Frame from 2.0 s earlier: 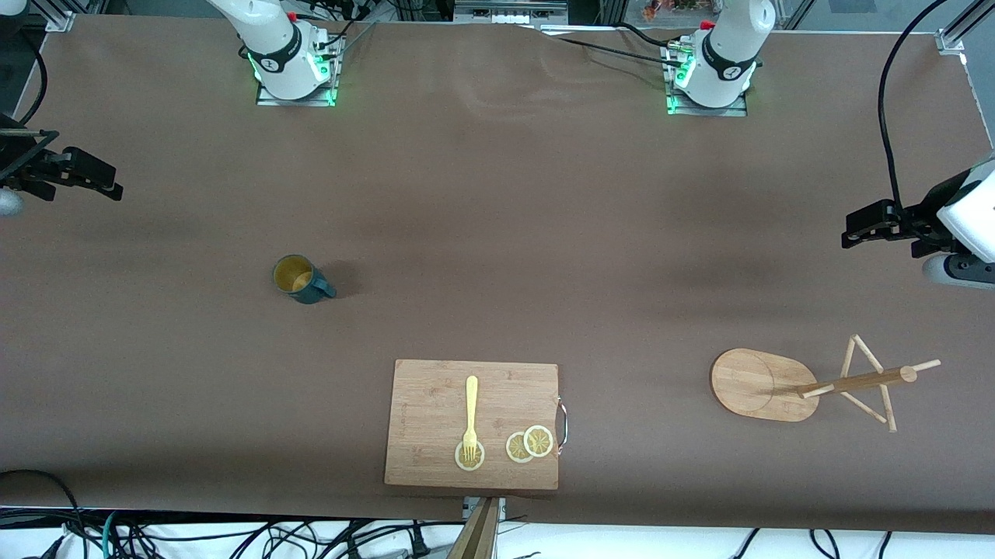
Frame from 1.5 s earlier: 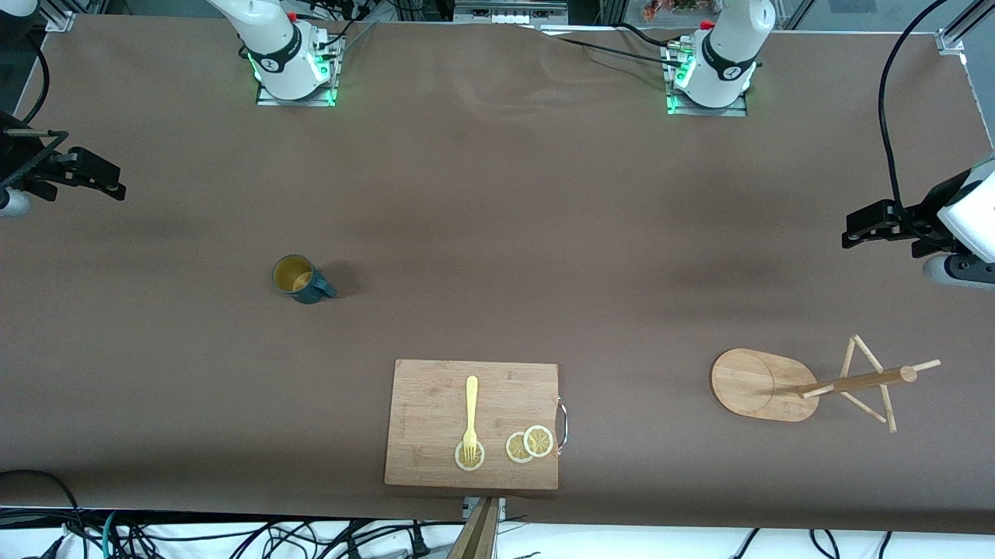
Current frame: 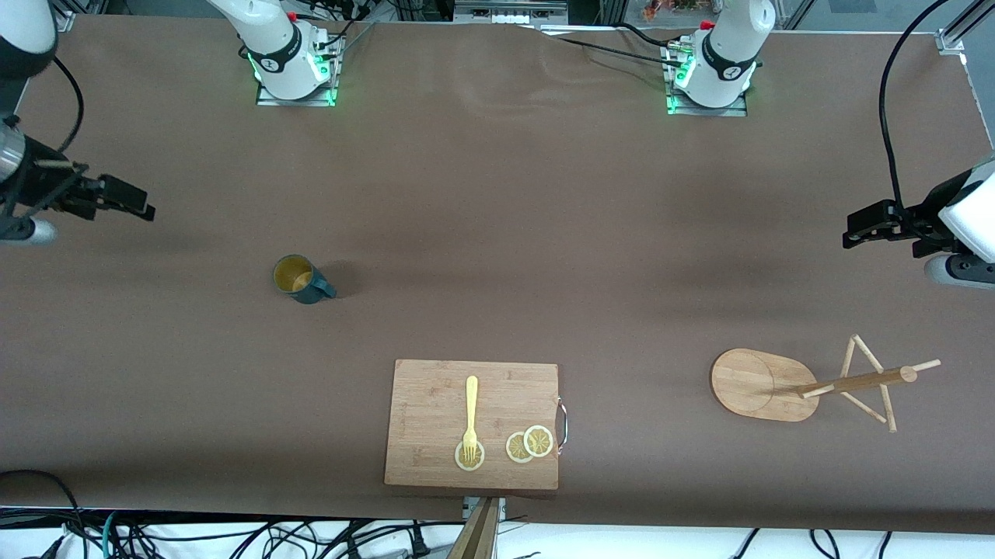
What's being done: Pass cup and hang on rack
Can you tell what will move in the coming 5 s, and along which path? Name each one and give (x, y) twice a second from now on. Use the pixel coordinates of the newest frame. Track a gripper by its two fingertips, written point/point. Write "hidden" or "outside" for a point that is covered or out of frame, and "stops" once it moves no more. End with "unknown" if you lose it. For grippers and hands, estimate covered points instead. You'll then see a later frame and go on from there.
teal mug with yellow interior: (303, 279) (303, 279) (303, 279) (303, 279) (305, 279) (307, 279) (357, 273) (439, 261) (518, 250) (535, 256) (535, 256)
robot's left gripper: (847, 241)/(911, 249) (847, 241)/(911, 249) (847, 241)/(910, 249) (847, 241)/(910, 249) (847, 241)/(910, 249) (847, 241)/(911, 249) (831, 242)/(894, 252) (821, 243)/(883, 253) (794, 222)/(844, 253) (749, 188)/(767, 239) (707, 204)/(711, 254)
robot's right gripper: (95, 213)/(149, 215) (180, 242)/(226, 251) (227, 255)/(267, 267) (255, 259)/(289, 271) (278, 270)/(293, 275) (283, 274)/(285, 274) (304, 275)/(306, 275) (414, 264)/(416, 264) (488, 254)/(489, 254) (512, 257)/(515, 257) (488, 256)/(524, 258)

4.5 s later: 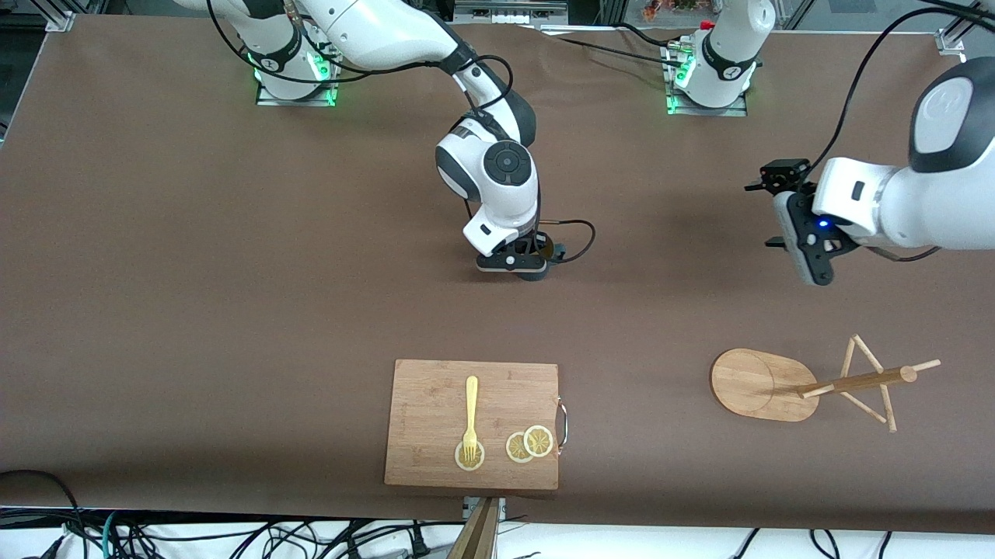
teal mug with yellow interior: (535, 256) (535, 256) (535, 256) (535, 256) (535, 256) (535, 256) (535, 256) (535, 256) (535, 256) (542, 263) (564, 277)
robot's left gripper: (751, 189)/(770, 239) (709, 203)/(712, 253) (669, 221)/(671, 269) (633, 225)/(635, 270) (606, 227)/(609, 270) (586, 235)/(592, 274) (563, 233)/(570, 271) (554, 232)/(562, 270) (548, 234)/(555, 265) (552, 250)/(554, 259) (570, 264)/(572, 272)
robot's right gripper: (512, 257)/(515, 257) (490, 257)/(524, 259) (388, 236)/(440, 238) (171, 251)/(229, 251) (99, 257)/(160, 247) (85, 226)/(145, 215) (87, 203)/(147, 196) (76, 203)/(136, 198) stops

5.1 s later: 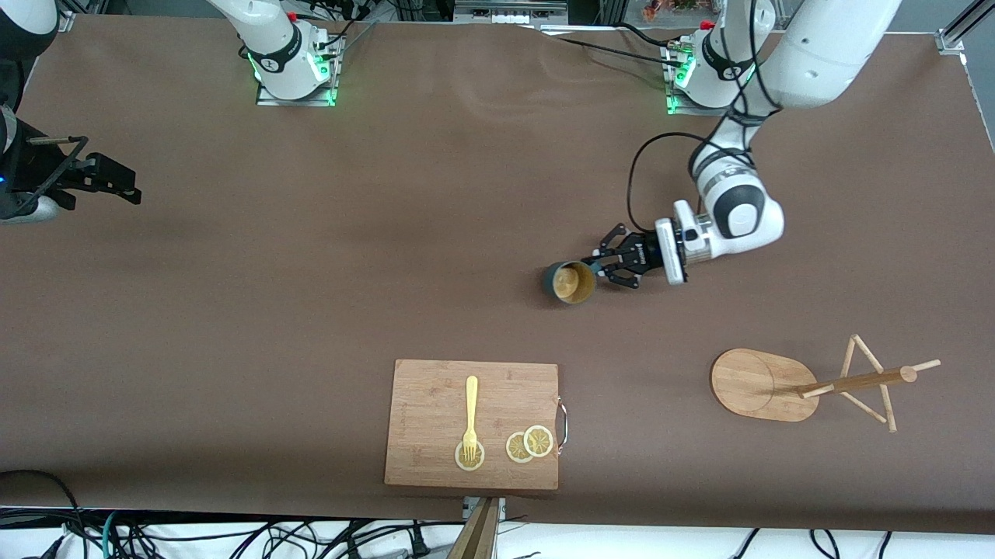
teal mug with yellow interior: (571, 281) (652, 274) (719, 261) (768, 273) (813, 293) (843, 315) (845, 325) (846, 334) (846, 340) stops
robot's left gripper: (581, 263)/(583, 272) (666, 248)/(666, 256) (735, 233)/(731, 239) (791, 246)/(783, 247) (850, 263)/(839, 263) (867, 292)/(855, 291) (870, 303)/(858, 302) (869, 309)/(857, 308) (876, 315)/(857, 313) (888, 299)/(839, 292) (864, 241)/(836, 237)

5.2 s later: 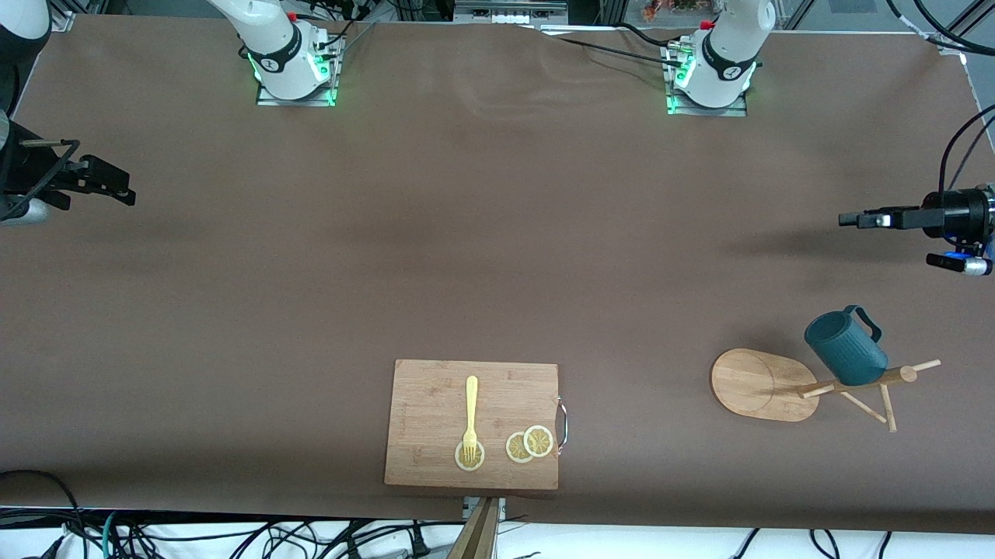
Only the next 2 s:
robot's left gripper: (856, 221)/(839, 219) (852, 202)/(878, 208) (837, 226)/(890, 235) (848, 219)/(909, 220) (844, 201)/(906, 200)

